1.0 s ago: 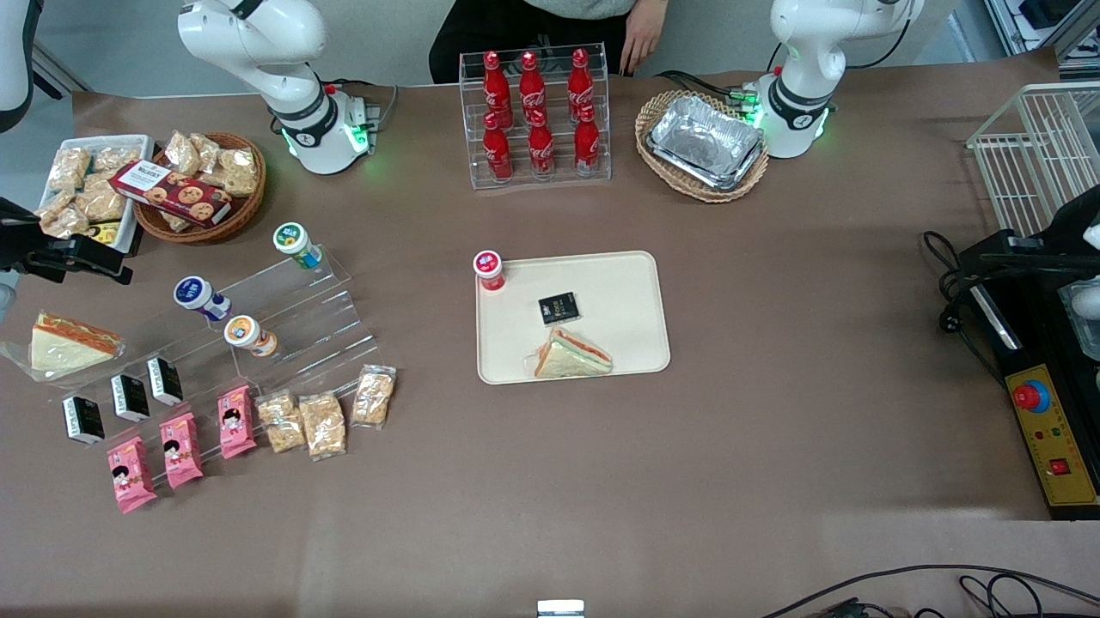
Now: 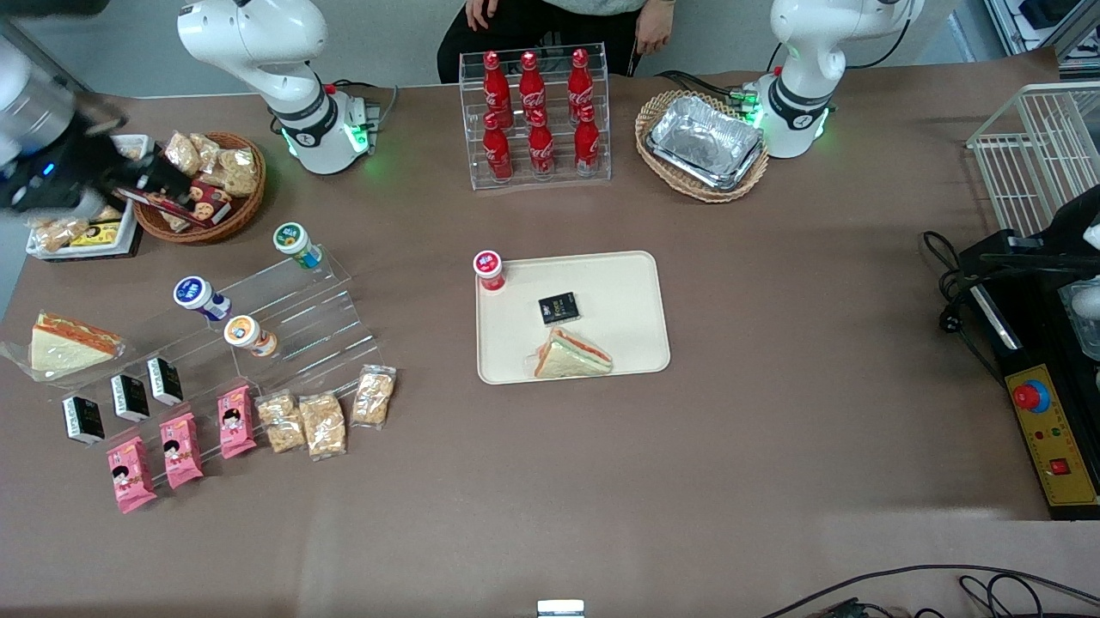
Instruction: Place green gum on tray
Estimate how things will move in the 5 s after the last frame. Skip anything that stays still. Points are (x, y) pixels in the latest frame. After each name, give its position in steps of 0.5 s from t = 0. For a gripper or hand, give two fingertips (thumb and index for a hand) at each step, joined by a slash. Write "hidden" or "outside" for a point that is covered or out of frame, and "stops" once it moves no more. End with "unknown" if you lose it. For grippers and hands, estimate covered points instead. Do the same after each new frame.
green gum bottle: (297, 245) (297, 245) (297, 245) (297, 245) (297, 245) (297, 245) (297, 245) (295, 243) (276, 220) (332, 219) (391, 222)
human hand on the right: (638, 43)/(639, 57) (636, 41)/(637, 55) (627, 48)/(626, 62) stops
gripper: (131, 208)/(195, 207) (176, 154)/(237, 154) (212, 193)/(266, 193) (247, 226)/(295, 227) (264, 230)/(311, 233) (270, 237)/(316, 240) (278, 242)/(316, 245) (284, 244)/(312, 247) (257, 214)/(288, 216) (245, 195)/(281, 198) (372, 208)/(407, 216)

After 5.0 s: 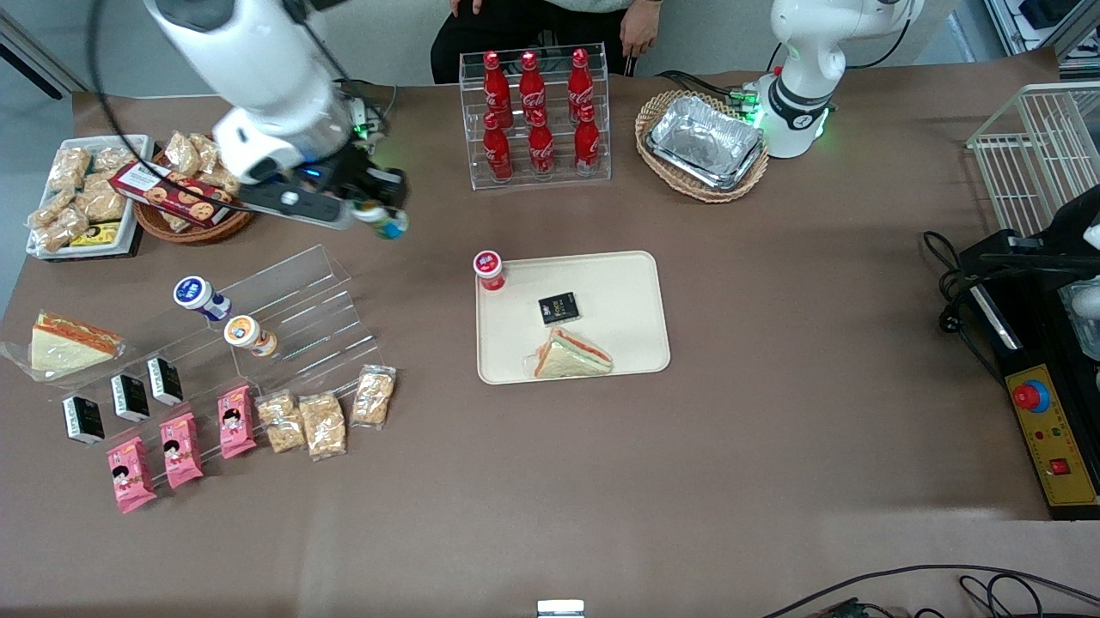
green gum bottle: (382, 218) (474, 262) (507, 293) stops
human hand on the right: (622, 46)/(621, 60) (621, 46)/(619, 60) (622, 46)/(620, 60) (622, 46)/(621, 60) (622, 46)/(621, 60) (621, 46)/(619, 60) (618, 48)/(616, 62) (601, 29)/(596, 43) outside outside outside
gripper: (360, 205)/(395, 212) (456, 246)/(488, 255) (490, 290)/(519, 297) (492, 295)/(518, 302) (497, 290)/(522, 295) (491, 287)/(528, 295) (489, 288)/(530, 296) (489, 291)/(532, 299) (477, 258)/(524, 271) (374, 248)/(432, 257) (143, 247)/(205, 248)

